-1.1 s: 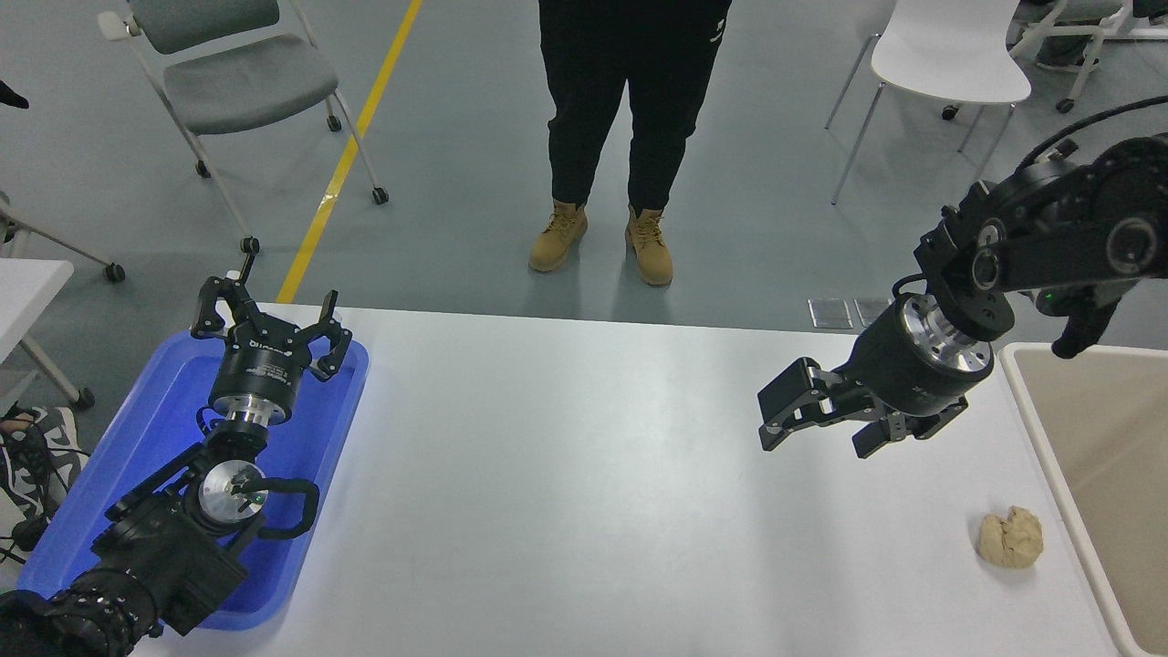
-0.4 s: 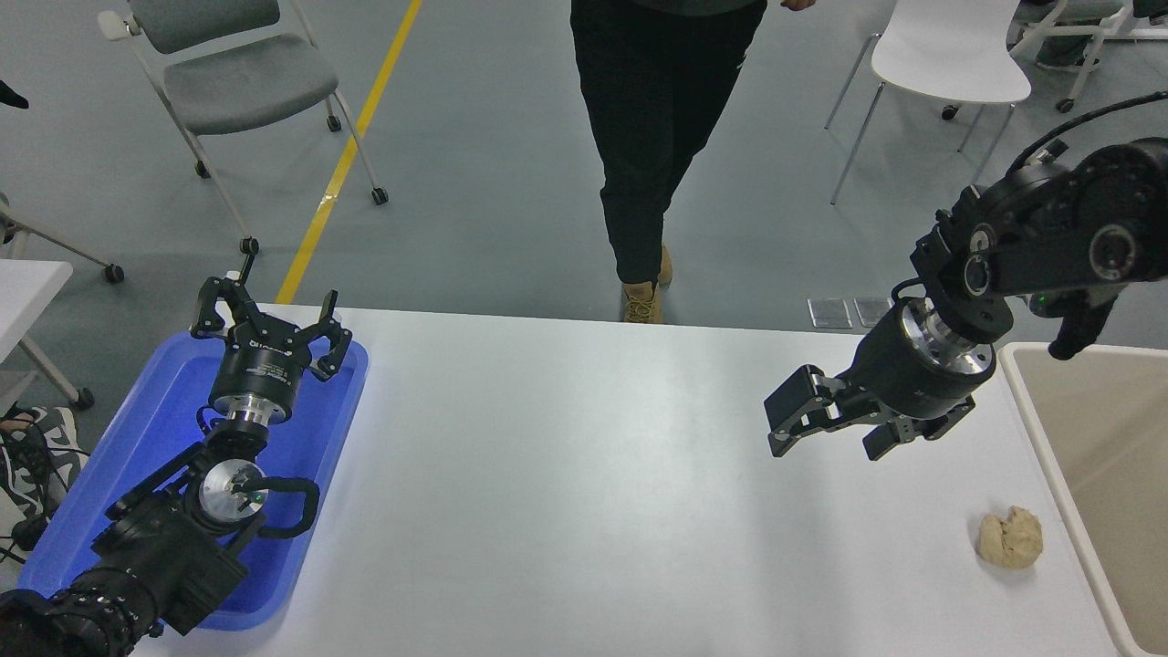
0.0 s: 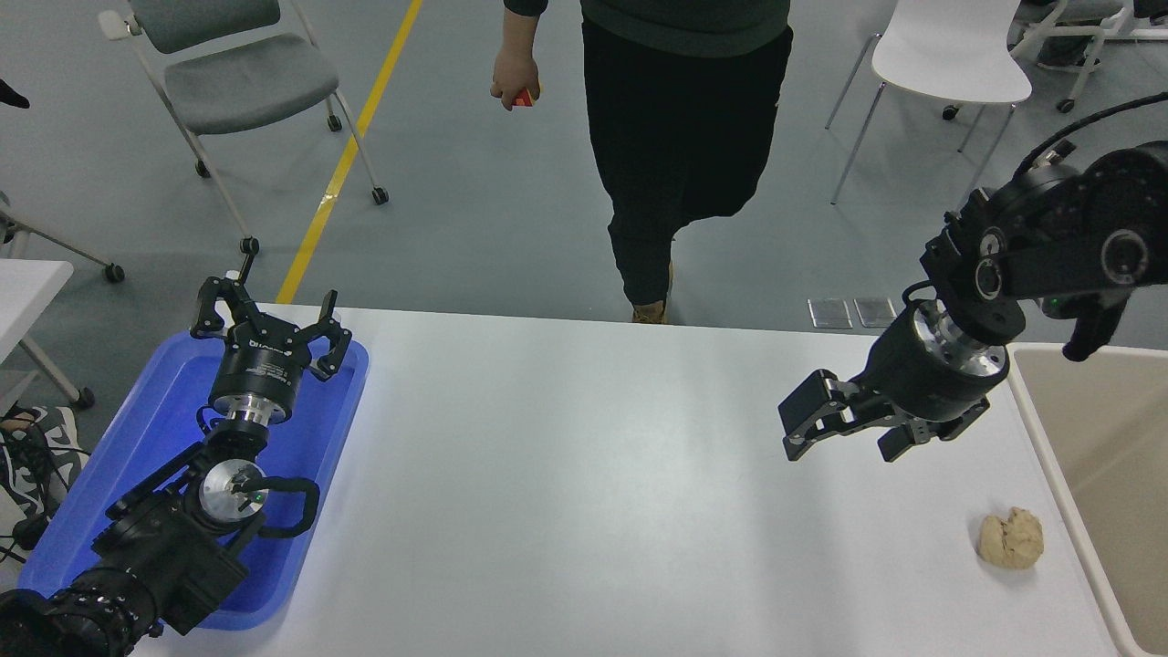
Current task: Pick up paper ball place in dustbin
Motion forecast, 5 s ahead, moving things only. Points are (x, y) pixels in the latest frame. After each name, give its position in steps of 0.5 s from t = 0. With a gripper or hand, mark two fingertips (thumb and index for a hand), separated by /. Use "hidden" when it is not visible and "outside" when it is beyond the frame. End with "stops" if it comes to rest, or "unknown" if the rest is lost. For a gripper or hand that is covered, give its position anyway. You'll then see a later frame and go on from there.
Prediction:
crumpled brown paper ball: (1009, 538) (1009, 538) (1009, 538) (1009, 538) (1009, 539) (1006, 535) (1006, 517) (1047, 478) (1087, 435) (1113, 429) (1150, 427)
Rubik's cube: (520, 93) (690, 200) (692, 167) (821, 162) (976, 169) (1161, 126) hidden hidden hidden (1029, 89) (1030, 80)
left hand: (537, 95)/(511, 108) (705, 187)/(686, 229) (710, 161)/(677, 189) (837, 150)/(809, 192) (988, 161)/(968, 206) (1098, 118)/(1092, 154) (967, 92)/(949, 114) (1002, 59)/(979, 82) (1021, 98)/(996, 117) (1027, 86)/(1027, 126) (1023, 69)/(1023, 105)
right hand: outside outside outside outside (1132, 156)/(1136, 189) (1142, 113)/(1152, 172) outside outside outside (1029, 64)/(1037, 119) (1047, 62)/(1038, 106)
robot's right gripper: (798, 450)/(885, 451) (912, 461)/(995, 454) (990, 493)/(1071, 487) (990, 522)/(1068, 517) (978, 529)/(1050, 527) (1000, 539)/(1000, 539) (995, 516)/(995, 516) (1032, 475)/(1032, 475) (1066, 420)/(1066, 420) (1088, 414)/(1088, 414) outside

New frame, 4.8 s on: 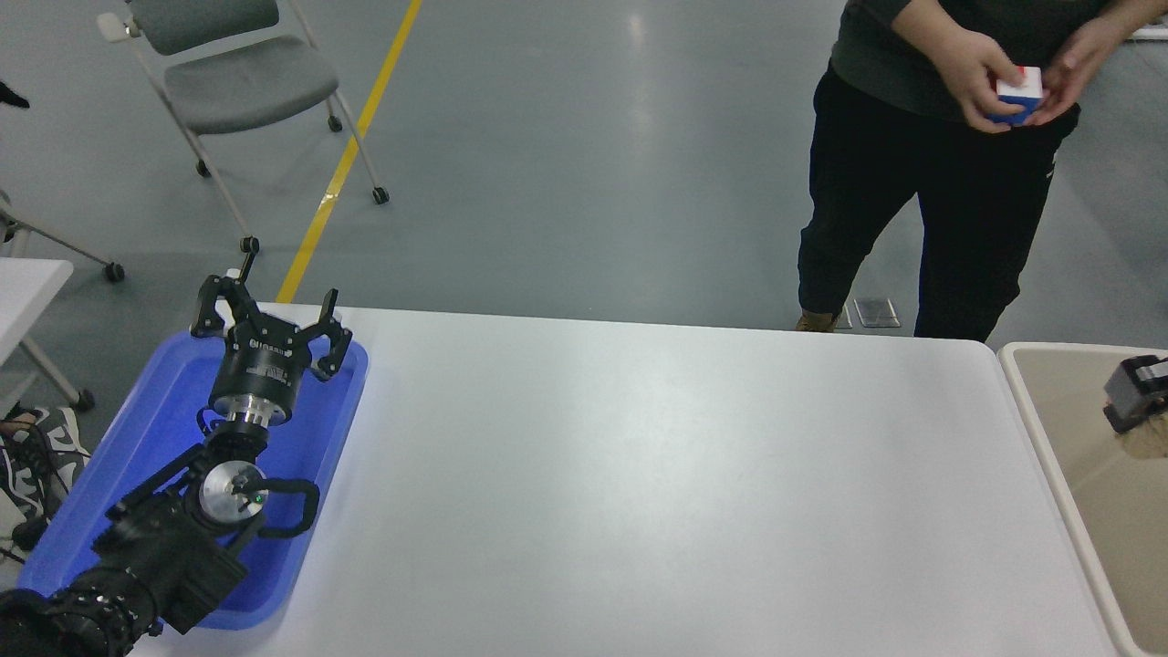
crumpled brown paper ball: (1150, 427) hidden hidden hidden (1142, 493) hidden hidden hidden hidden hidden hidden
Rubik's cube: (1018, 95) (1047, 59) (1046, 71) (1037, 69) (1040, 66) (1037, 69) (1041, 67) (1044, 63) (1054, 89) (1067, 135) (1081, 182)
left hand: (1022, 78)/(1020, 111) (1026, 57)/(1027, 97) (1060, 74)/(1044, 91) (1034, 60)/(1030, 105) (1033, 57)/(1025, 103) (1033, 47)/(1025, 99) (1037, 41)/(1024, 94) (1044, 35)/(1030, 90) (1059, 66)/(1042, 116) (1078, 124)/(1056, 166) (1098, 181)/(1071, 216)
right hand: (1048, 82)/(1031, 122) (1046, 33)/(1047, 84) (1065, 56)/(1033, 105) (1045, 25)/(1043, 81) (1041, 35)/(1041, 88) (1043, 42)/(1043, 96) (1048, 41)/(1044, 96) (1054, 37)/(1046, 93) outside outside outside
robot's right gripper: (1125, 416)/(1125, 416) outside outside outside (1111, 491)/outside (1096, 494)/outside (1088, 460)/outside (1037, 353)/(1113, 377) (921, 240)/(929, 304) (852, 213)/(808, 277) (825, 266)/(766, 318)

